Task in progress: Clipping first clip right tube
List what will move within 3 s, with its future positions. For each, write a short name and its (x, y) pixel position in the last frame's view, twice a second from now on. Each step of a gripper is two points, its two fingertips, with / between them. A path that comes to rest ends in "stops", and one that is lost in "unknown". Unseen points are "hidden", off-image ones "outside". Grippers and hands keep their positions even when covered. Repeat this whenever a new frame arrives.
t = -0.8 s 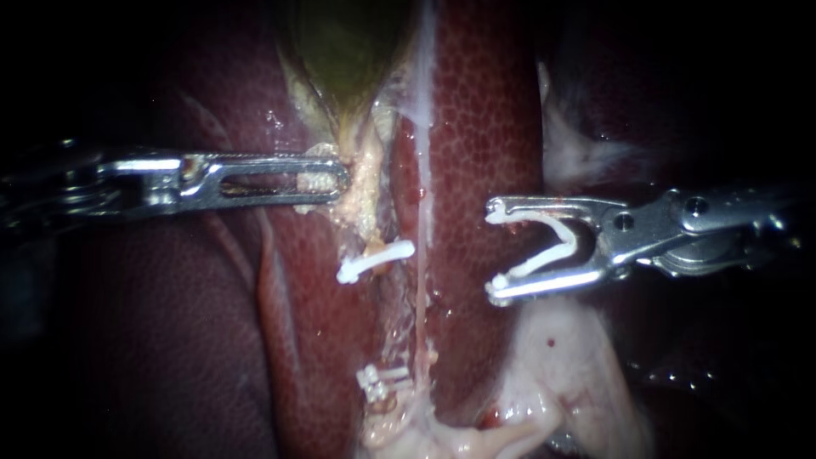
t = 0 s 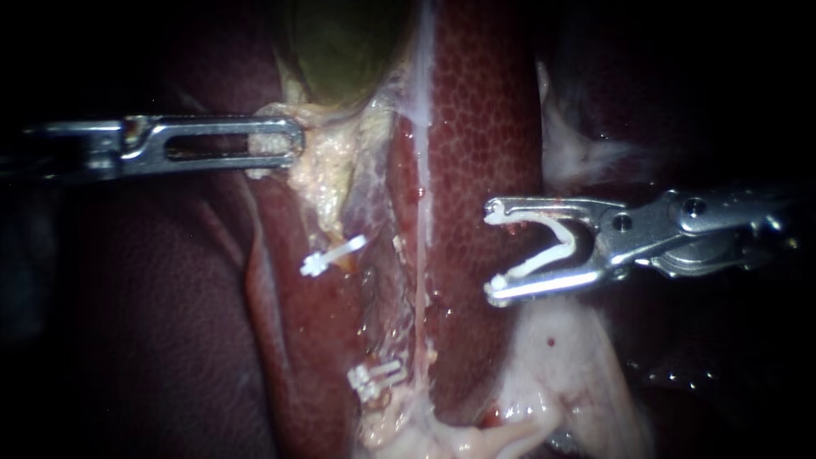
white V-shaped surgical clip: (532, 247) (510, 262) (487, 278) (457, 303) (426, 329) (410, 345) (412, 346)
left gripper: (305, 138)/(301, 149) (287, 135)/(283, 146) (273, 133)/(269, 144) stops
right gripper: (486, 207)/(487, 295) (468, 225)/(467, 305) (448, 247)/(446, 317) (419, 282)/(417, 335) (390, 318)/(388, 354) (374, 342)/(373, 363) (376, 346)/(376, 361)

